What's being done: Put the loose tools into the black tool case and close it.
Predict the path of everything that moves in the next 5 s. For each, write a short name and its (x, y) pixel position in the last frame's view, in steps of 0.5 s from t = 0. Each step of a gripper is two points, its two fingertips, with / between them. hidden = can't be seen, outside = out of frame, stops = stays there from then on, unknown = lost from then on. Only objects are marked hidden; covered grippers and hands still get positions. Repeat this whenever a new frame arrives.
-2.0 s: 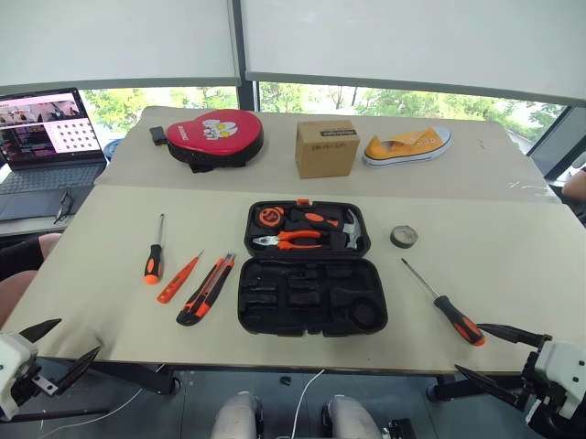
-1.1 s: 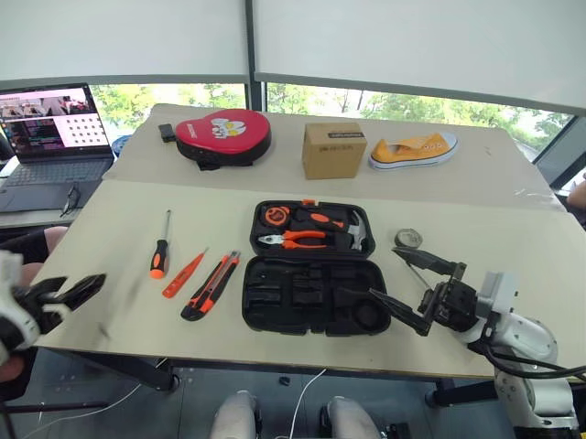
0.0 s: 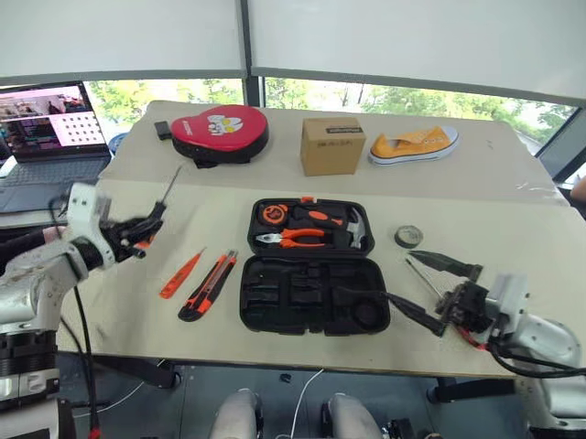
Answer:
small orange and black screwdriver: (158, 210) (280, 252) (305, 262) stops
large orange and black screwdriver: (450, 305) (450, 305) (450, 305) (450, 305) (450, 305) (450, 305) (450, 305) (450, 305) (450, 305) (435, 280) (351, 276)
left gripper: (152, 218)/(163, 221) (268, 250)/(271, 259) (294, 258)/(295, 267) (298, 259)/(300, 266) (302, 260)/(304, 265) (304, 261)/(307, 266) (233, 248)/(242, 277) (195, 292)/(203, 337) (229, 284)/(232, 336) (229, 272)/(237, 320) (207, 269)/(223, 311)
right gripper: (408, 252)/(385, 294) (432, 258)/(406, 298) (430, 265)/(405, 304) (422, 270)/(397, 308) (415, 272)/(391, 308) (416, 278)/(392, 315) (484, 299)/(451, 327) (508, 346)/(475, 365) (475, 321)/(452, 332) (455, 288)/(443, 304) (369, 271)/(365, 288)

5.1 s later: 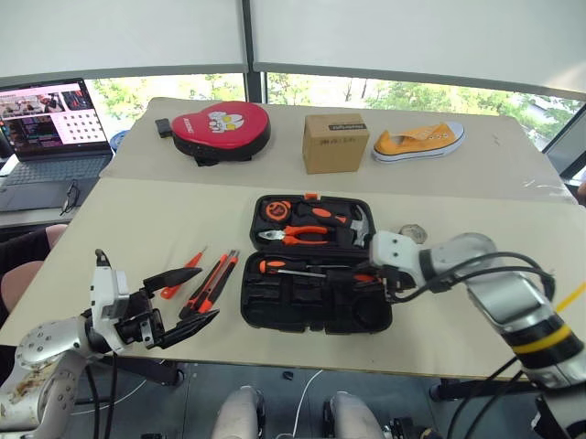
large orange and black screwdriver: (331, 276) (323, 276) (321, 281) stops
orange voltage tester pen: (180, 276) (180, 276) (180, 276) (180, 276) (180, 276) (180, 276) (180, 276) (180, 276) (179, 277) (175, 278) (221, 277)
left gripper: (202, 269)/(220, 310) (206, 270)/(226, 311) (206, 271)/(226, 311) (203, 273)/(223, 313) (199, 275)/(220, 315) (191, 277)/(213, 316) (176, 279)/(199, 317) (85, 307)/(121, 322) (85, 303)/(119, 313) (157, 266)/(183, 281) (206, 267)/(221, 282)
right gripper: (348, 269)/(346, 285) (342, 265)/(342, 285) (340, 261)/(351, 294) (329, 264)/(335, 285) (318, 267)/(320, 276) (315, 268)/(316, 272) (311, 274)/(313, 278) (367, 256)/(363, 282) (398, 261)/(387, 306) (372, 248)/(361, 299) (378, 248)/(365, 297)

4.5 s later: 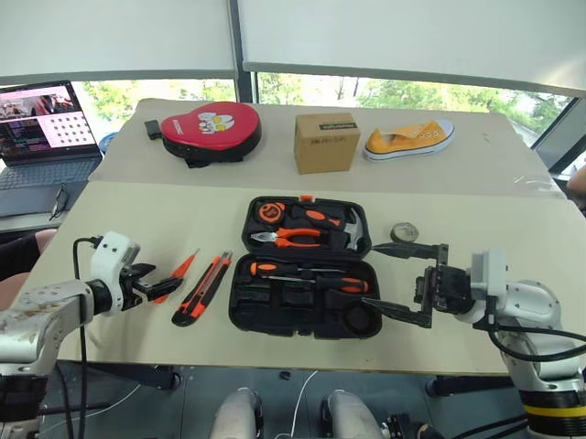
orange voltage tester pen: (175, 278) (221, 277) (266, 276) (279, 284) stops
left gripper: (157, 266)/(183, 281) (206, 267)/(221, 282) (256, 267)/(260, 283) (270, 275)/(272, 290) (273, 278)/(276, 293) (274, 270)/(276, 286) (276, 262)/(278, 277) (279, 274)/(279, 282) (212, 291)/(221, 302) (96, 316)/(123, 335) (176, 274)/(199, 297)
right gripper: (372, 248)/(361, 299) (378, 248)/(365, 297) (384, 249)/(369, 296) (385, 255)/(369, 302) (384, 259)/(369, 306) (384, 260)/(369, 306) (384, 261)/(369, 306) (383, 261)/(368, 305) (394, 269)/(380, 313) (412, 284)/(399, 328) (390, 269)/(381, 324)

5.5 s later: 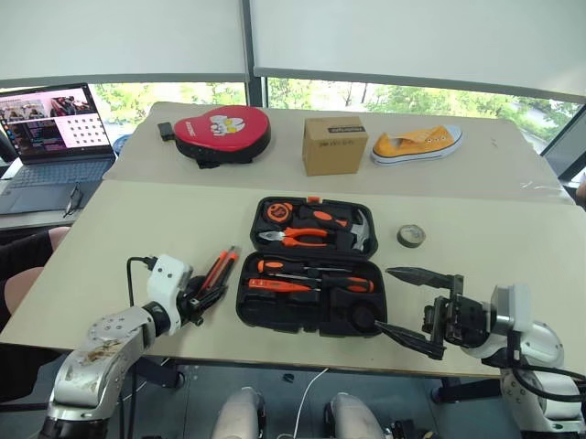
orange and black utility knife: (211, 282) (234, 279) (289, 305) (296, 311) stops
roll of electrical tape: (407, 235) (407, 235) (407, 235) (407, 235) (407, 235) (407, 235) (407, 235) (407, 235) (407, 235) (407, 235) (395, 244)
left gripper: (205, 277)/(227, 287) (230, 271)/(232, 298) (279, 294)/(280, 317) (284, 302)/(285, 324) (291, 271)/(290, 298) (299, 303)/(301, 308) (301, 305)/(303, 311) (277, 252)/(279, 276) (244, 236)/(257, 269) (233, 230)/(247, 267) (241, 254)/(248, 297)
right gripper: (385, 270)/(375, 322) (406, 269)/(395, 321) (407, 284)/(396, 336) (407, 285)/(394, 337) (401, 281)/(386, 331) (398, 280)/(385, 329) (398, 281)/(384, 328) (442, 272)/(416, 307) (441, 253)/(416, 280) (411, 219)/(395, 247) (393, 240)/(383, 260)

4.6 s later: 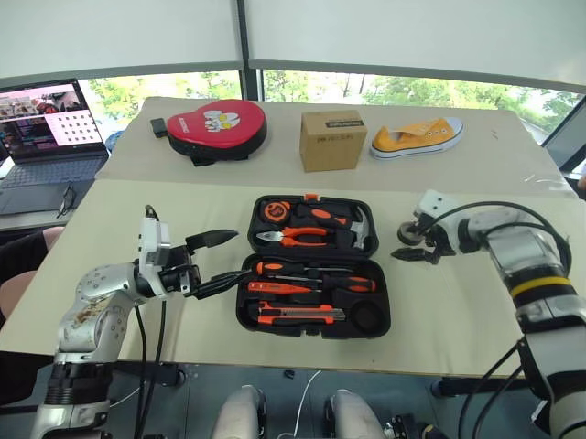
small orange and black screwdriver: (299, 268) (299, 268) (299, 268) (299, 268) (299, 268) (299, 268) (299, 271) (299, 277) stops
large orange and black screwdriver: (319, 282) (319, 282) (319, 282) (319, 282) (319, 282) (319, 282) (320, 284) (322, 291) stops
orange voltage tester pen: (280, 286) (280, 286) (280, 286) (280, 286) (280, 286) (280, 286) (280, 290) (279, 298) stops
orange and black utility knife: (297, 313) (297, 313) (297, 313) (297, 313) (297, 313) (297, 313) (296, 316) (295, 326) stops
roll of electrical tape: (407, 235) (391, 246) (375, 273) (365, 308) (366, 314) (367, 315) (368, 318) (369, 327) stops
black tool case: (313, 268) (313, 268) (313, 268) (313, 268) (313, 268) (313, 268) (313, 271) (312, 277) stops
left gripper: (239, 233)/(253, 271) (241, 259)/(247, 304) (241, 280)/(242, 330) (236, 281)/(239, 330) (218, 260)/(226, 294) (218, 248)/(225, 260) (242, 251)/(245, 258) (225, 246)/(234, 257) (230, 230)/(243, 241) (253, 230)/(255, 235) (252, 223)/(252, 229)
right gripper: (407, 230)/(390, 254) (389, 242)/(381, 261) (372, 272)/(367, 287) (361, 308)/(357, 324) (376, 291)/(374, 307) (389, 257)/(386, 267) (379, 254)/(376, 261) (394, 245)/(384, 256) (385, 231)/(373, 243) (365, 224)/(365, 230) (366, 219)/(367, 224)

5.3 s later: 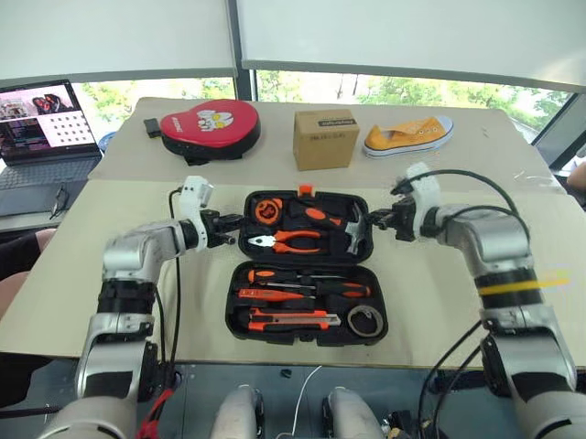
orange and black utility knife: (288, 320) (279, 311) hidden hidden hidden hidden hidden hidden hidden hidden hidden
roll of electrical tape: (364, 321) (353, 313) hidden hidden hidden hidden hidden hidden hidden hidden hidden
black tool case: (307, 270) (300, 265) (299, 290) (299, 290) (303, 285) (294, 272) stops
left gripper: (244, 218)/(244, 223) (224, 226)/(226, 232) (171, 252)/(194, 282) (223, 232)/(223, 235) (231, 259)/(231, 264) (228, 277)/(228, 282) (247, 271)/(248, 274) (283, 266)/(284, 270) (320, 262)/(320, 265) stops
right gripper: (366, 215)/(367, 220) (386, 234)/(383, 241) (398, 295)/(387, 327) (358, 352)/(358, 356) (340, 320)/(339, 325) (345, 273)/(345, 278) (346, 278)/(346, 282) (347, 284)/(347, 288) (349, 291)/(349, 294) (341, 292)/(341, 295) (334, 290)/(334, 294)

